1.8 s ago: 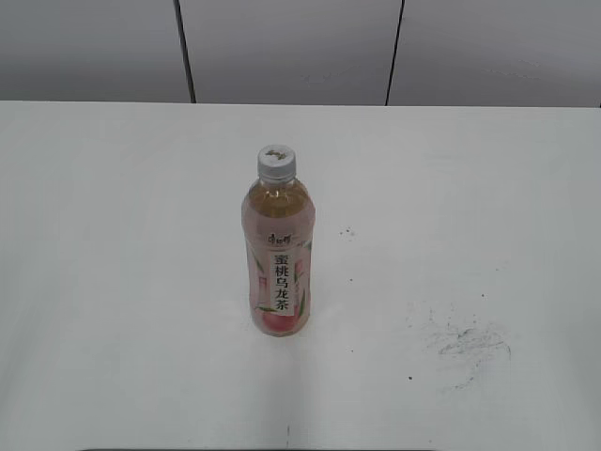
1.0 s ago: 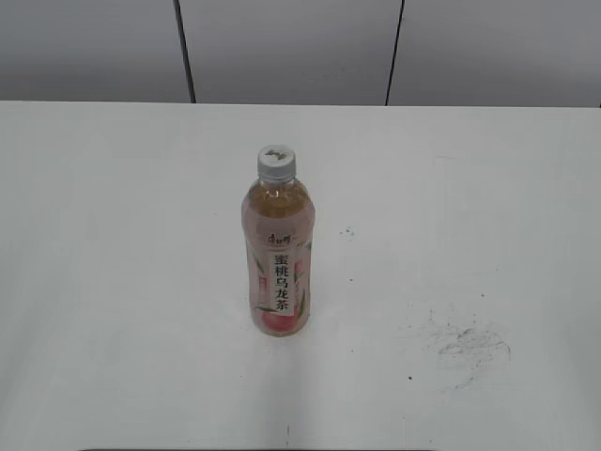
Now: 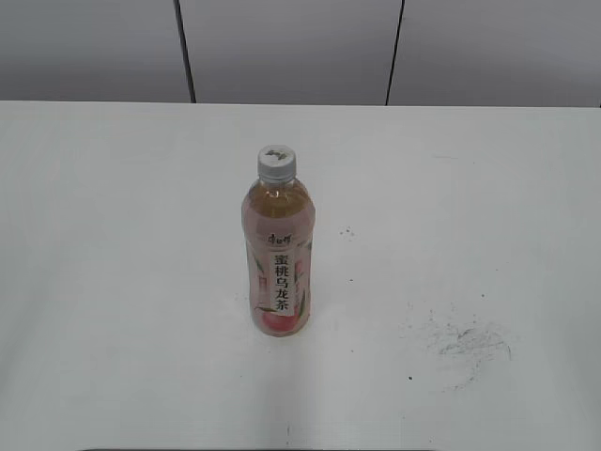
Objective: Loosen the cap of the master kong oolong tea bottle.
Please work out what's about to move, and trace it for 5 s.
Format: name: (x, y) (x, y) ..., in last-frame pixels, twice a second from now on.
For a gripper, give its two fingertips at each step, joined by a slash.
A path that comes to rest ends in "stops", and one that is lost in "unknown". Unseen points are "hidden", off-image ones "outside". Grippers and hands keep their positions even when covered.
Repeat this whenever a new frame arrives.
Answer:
pink oolong tea bottle: (279, 252) (279, 252) (279, 252) (279, 252) (279, 252) (279, 252) (279, 252) (279, 252) (279, 252) (282, 257) (282, 266)
white bottle cap: (276, 162) (276, 162) (276, 162) (276, 162) (276, 162) (276, 162) (276, 162) (276, 162) (276, 162) (282, 166) (282, 176)
robot's left gripper: outside outside (1, 26)/(54, 29) (97, 127)/(146, 134) (143, 203)/(183, 229) (205, 194)/(237, 239) (249, 177)/(277, 218) (290, 184)/(320, 219) (309, 192)/(337, 226) (314, 197)/(335, 224) (321, 214)/(340, 249)

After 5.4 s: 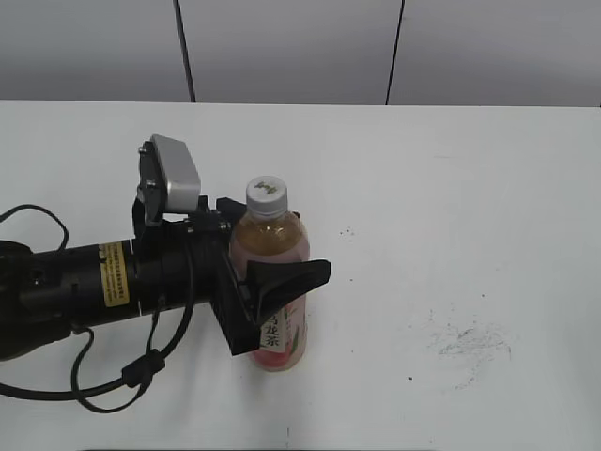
robot's right gripper: outside outside outside (580, 190)/outside (406, 112)/(425, 89) (244, 94)/(279, 83) (234, 176)/(281, 159) (248, 199)/(290, 179) (246, 207)/(288, 187) (251, 213)/(280, 198) (264, 219)/(270, 191)

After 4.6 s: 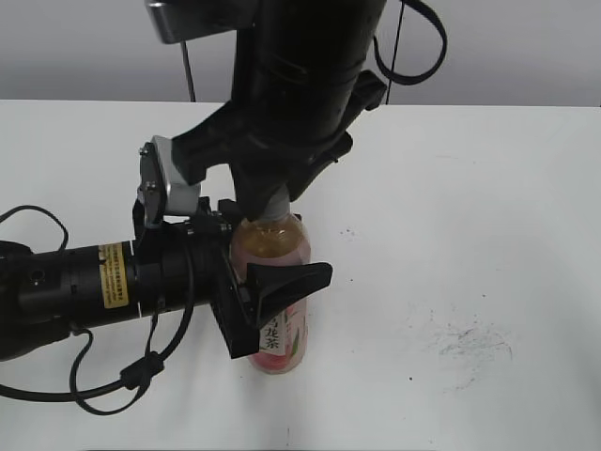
robot's right gripper: (251, 213)/(279, 198) (267, 219)/(267, 191) (281, 213)/(255, 190) (279, 207)/(244, 195) (279, 209)/(245, 194) (258, 226)/(257, 171) (233, 213)/(283, 181) (240, 217)/(286, 191) (253, 214)/(274, 193) (268, 220)/(255, 191) (281, 211)/(244, 204)

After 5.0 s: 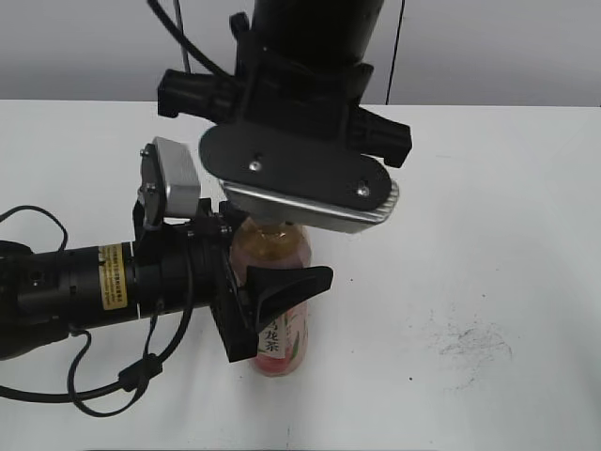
robot's right gripper: (281, 210)/(244, 204) (296, 212)/(259, 175) (243, 235)/(271, 181) (239, 224)/(287, 192) (252, 221)/(297, 191) (256, 219)/(290, 195) (265, 220)/(281, 195) (283, 218)/(261, 192) (281, 205)/(245, 206) (283, 220)/(235, 200) (271, 232)/(272, 178)

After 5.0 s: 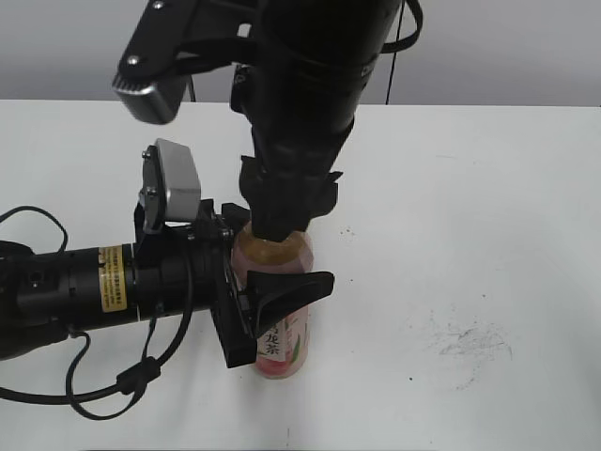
robot's right gripper: (271, 232)/(272, 178) (245, 217)/(295, 192) (256, 213)/(283, 197) (280, 219)/(259, 192) (284, 209)/(247, 205) (292, 235)/(246, 178) (252, 219)/(302, 181) (260, 208)/(289, 193) (277, 217)/(266, 188) (282, 208)/(245, 207) (288, 220)/(239, 196)

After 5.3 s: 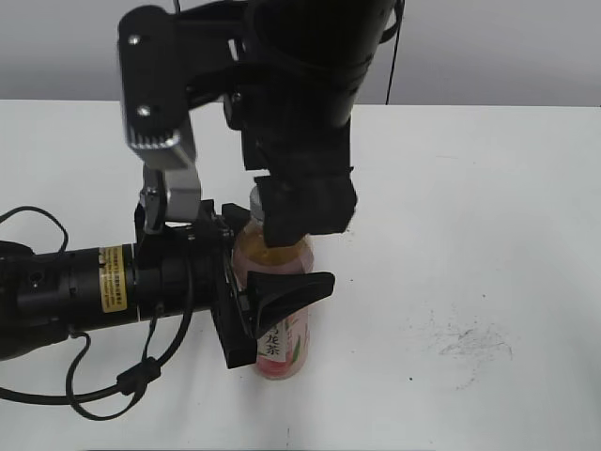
white bottle cap: (271, 202) (271, 202) (271, 202) hidden hidden hidden (451, 224) hidden hidden (427, 352) (427, 352)
robot's left gripper: (316, 240)/(333, 277) (315, 239)/(332, 276) (314, 237)/(332, 274) (314, 238)/(332, 274) (315, 238)/(332, 274) (314, 238)/(332, 275) (315, 239)/(332, 276) (316, 240)/(333, 277) (316, 241)/(333, 278) (315, 237)/(334, 283) (312, 206)/(334, 252)
robot's right gripper: (281, 236)/(257, 174) (254, 218)/(296, 180) (258, 217)/(287, 190) (275, 220)/(268, 190) (286, 202)/(250, 193) (291, 178)/(254, 176) (413, 179)/(401, 153) (431, 334)/(437, 313) (420, 374)/(444, 335) (430, 361)/(455, 326) (424, 334)/(450, 300)

